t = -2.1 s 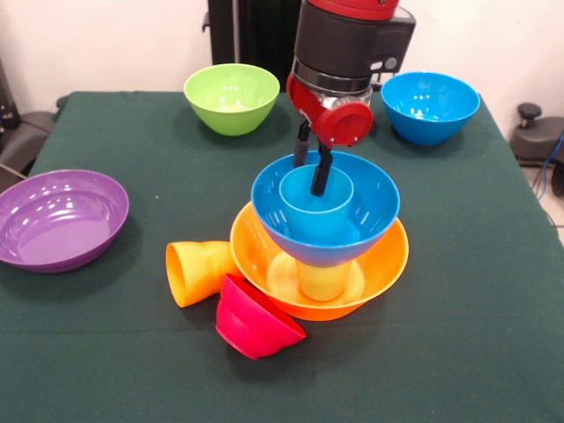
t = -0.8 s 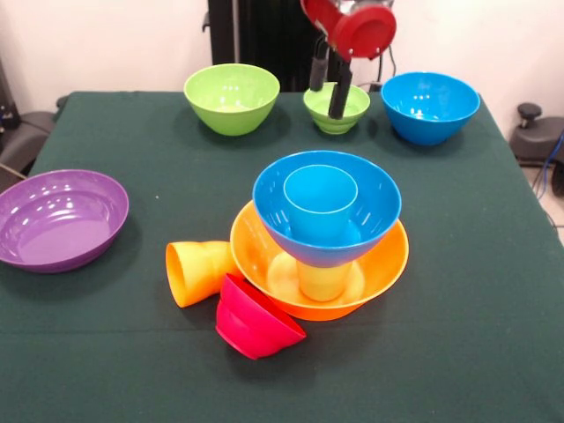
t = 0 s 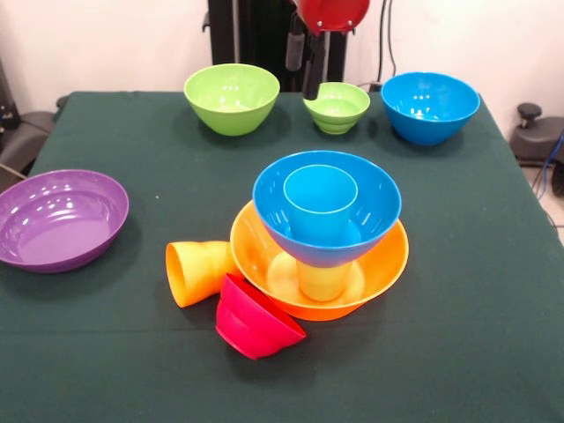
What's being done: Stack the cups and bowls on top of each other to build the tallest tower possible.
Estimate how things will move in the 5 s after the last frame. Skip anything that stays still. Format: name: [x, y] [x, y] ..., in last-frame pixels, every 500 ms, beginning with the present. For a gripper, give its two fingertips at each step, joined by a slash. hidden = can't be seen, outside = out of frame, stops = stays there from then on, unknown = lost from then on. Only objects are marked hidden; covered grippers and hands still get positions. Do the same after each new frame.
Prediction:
gripper: [301, 95]/[289, 72] [295, 92]/[283, 70] [287, 90]/[275, 68] [249, 85]/[241, 63] [229, 67]/[223, 47] [198, 50]/[195, 30] [148, 46]/[150, 27] [134, 49]/[138, 30] [111, 72]/[116, 54] [118, 112]/[119, 92] [123, 116]/[124, 95]

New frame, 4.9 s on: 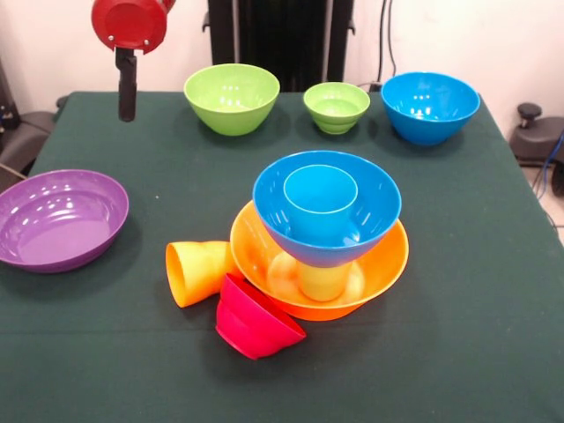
gripper: [121, 116]/[123, 95] [127, 119]/[128, 98] [127, 144]/[128, 122] [115, 175]/[117, 151] [112, 208]/[112, 183] [120, 235]/[97, 216] [118, 251]/[83, 242] [147, 288]/[111, 279] [182, 298]/[146, 290] [127, 260]/[91, 249] [85, 238]/[50, 225]

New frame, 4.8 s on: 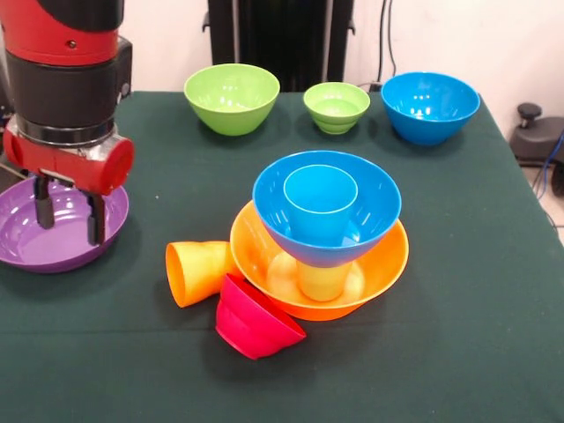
purple shallow bowl: [58, 220] [58, 220] [58, 220] [58, 220] [58, 219] [57, 214] [51, 210] [46, 209] [51, 198] [75, 163] [106, 108]
gripper: [92, 242]/[56, 229] [77, 244]/[43, 230] [82, 257]/[51, 244] [99, 266]/[71, 253] [109, 264]/[82, 252] [108, 255]/[83, 242] [99, 250]/[89, 244] [91, 245]/[87, 242] [97, 229]/[93, 227] [115, 179]/[115, 179] [148, 130]/[148, 130]

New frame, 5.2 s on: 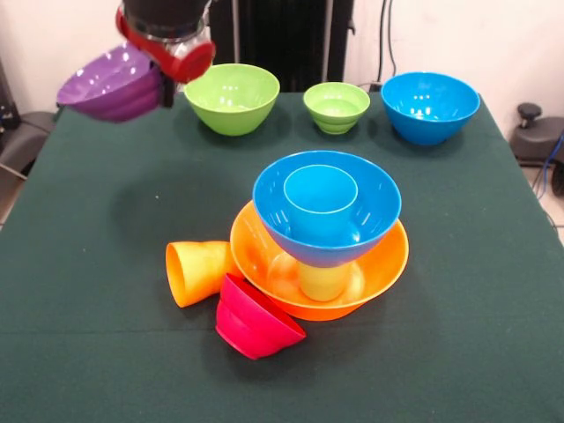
purple shallow bowl: [117, 83] [129, 45] [143, 48] [167, 75] [217, 103] [260, 139] [281, 161] [307, 142] [328, 113] [307, 98] [280, 94]
gripper: [162, 100]/[162, 100] [175, 58]/[175, 58] [182, 73]/[182, 73] [206, 100]/[206, 100] [260, 124]/[260, 124] [308, 177]/[308, 177] [329, 208]/[329, 208] [351, 190]/[351, 190] [384, 155]/[384, 155] [361, 144]/[361, 144] [306, 146]/[306, 146]

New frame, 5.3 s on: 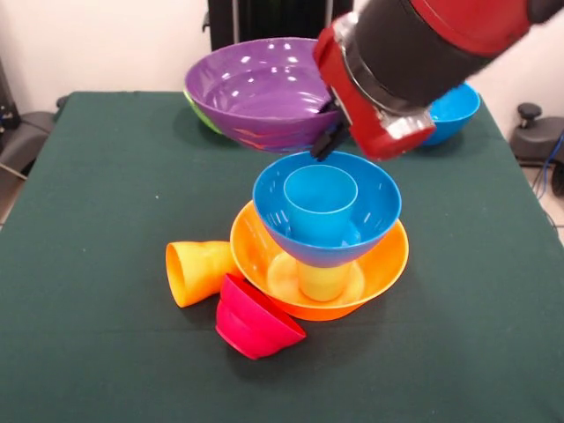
purple shallow bowl: [269, 93] [331, 127] [366, 150] [368, 136] [364, 114] [363, 103] [358, 100] [346, 100] [331, 99] [315, 105] [293, 118]
gripper: [307, 151]/[307, 151] [370, 191]/[370, 191] [401, 216]/[401, 216] [399, 206]/[399, 206] [396, 170]/[396, 170] [397, 158]/[397, 158] [388, 158]/[388, 158] [371, 158]/[371, 158] [355, 158]/[355, 158] [337, 163]/[337, 163] [310, 180]/[310, 180]

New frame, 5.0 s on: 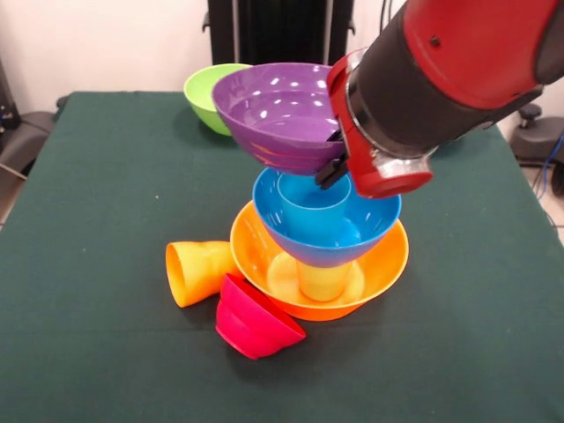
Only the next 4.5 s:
purple shallow bowl: [294, 117] [289, 127] [295, 130] [298, 134] [304, 150] [310, 161] [310, 163] [309, 164] [316, 163] [323, 164]
gripper: [310, 180]/[310, 180] [306, 190]/[306, 190] [314, 191]/[314, 191] [320, 196]/[320, 196] [329, 214]/[329, 214] [340, 230]/[340, 230] [339, 232]/[339, 232] [339, 232]/[339, 232] [347, 231]/[347, 231] [355, 234]/[355, 234]

